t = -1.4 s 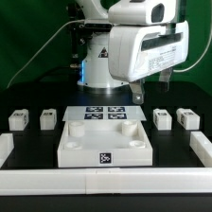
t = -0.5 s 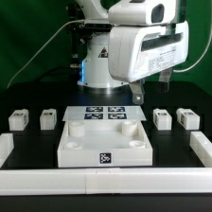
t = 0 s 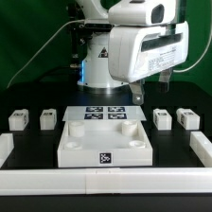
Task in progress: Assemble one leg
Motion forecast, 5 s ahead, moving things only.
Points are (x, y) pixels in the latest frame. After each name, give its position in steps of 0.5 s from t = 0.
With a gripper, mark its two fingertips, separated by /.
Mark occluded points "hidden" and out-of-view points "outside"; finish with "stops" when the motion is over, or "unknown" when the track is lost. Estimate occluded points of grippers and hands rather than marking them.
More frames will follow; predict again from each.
white square tabletop: (105, 142) (105, 142) (105, 142) (105, 142) (105, 142) (105, 142) (105, 142) (105, 143) (106, 144) (112, 146) (147, 152)
gripper: (142, 102)/(160, 93) (125, 108)/(138, 98) (115, 113)/(128, 102) (114, 115)/(120, 105) (116, 124)/(116, 112) (114, 131)/(114, 118) (114, 132)/(114, 119) (113, 128)/(114, 125) (114, 127)/(114, 126) (123, 130)/(123, 129) (150, 136)/(150, 134)

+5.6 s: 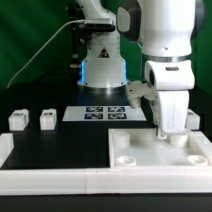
gripper: (162, 137)/(161, 136) (162, 142)/(158, 132) (160, 134)/(156, 121) (154, 116)/(154, 106) (151, 115)/(157, 106) (152, 113)/(174, 107) (165, 112)/(192, 108) (181, 113)/(207, 108) (177, 111)/(203, 107) (175, 109)/(201, 107) (177, 115)/(202, 113)

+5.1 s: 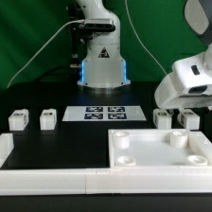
white table leg with tags: (188, 119) (188, 119) (188, 119) (188, 119) (187, 119) (186, 116) (185, 101) (181, 83) (186, 93) (188, 93) (191, 93)
gripper: (177, 115)/(202, 113) (177, 116)/(202, 113) (178, 117)/(203, 115) (178, 122)/(203, 119) (179, 123)/(200, 120) (184, 121)/(195, 120) (184, 101)/(195, 100) (179, 85)/(191, 85) (185, 90)/(198, 89) (176, 88)/(188, 86) (175, 87)/(187, 86)

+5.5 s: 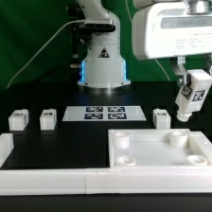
white table leg with tags: (193, 93) (194, 95) (188, 101) (185, 105) (193, 116) (199, 127) (199, 131) (201, 132) (201, 135) (200, 138) (198, 138)
gripper: (189, 85)/(203, 83) (188, 86)/(203, 84) (180, 92)/(197, 89) (176, 93)/(194, 91) (186, 104)/(204, 102) (191, 117)/(209, 114) (191, 121)/(209, 118) (193, 121)/(210, 118) (194, 123)/(210, 121) (192, 128)/(209, 126) (193, 129)/(210, 126)

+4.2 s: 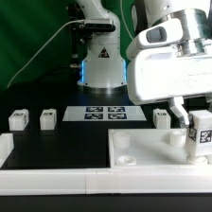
gripper: (193, 126)/(209, 124) (193, 129)/(210, 126) (192, 129)/(210, 126) (182, 128)/outside (177, 116)/outside (169, 110)/(209, 106) (175, 113)/outside (176, 113)/outside (175, 128)/outside (181, 131)/(210, 122) (188, 129)/(205, 124)

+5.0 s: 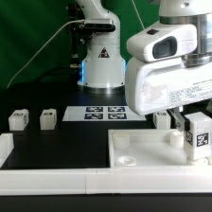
gripper: (188, 129)/(205, 124) (187, 128)/(207, 125) (190, 125)/(209, 128) (194, 124)/(207, 130) (187, 121)/outside (179, 127)/outside (177, 132)/outside (180, 136)/outside (189, 133)/(205, 127) (188, 131)/(208, 129) (190, 129)/(209, 132)

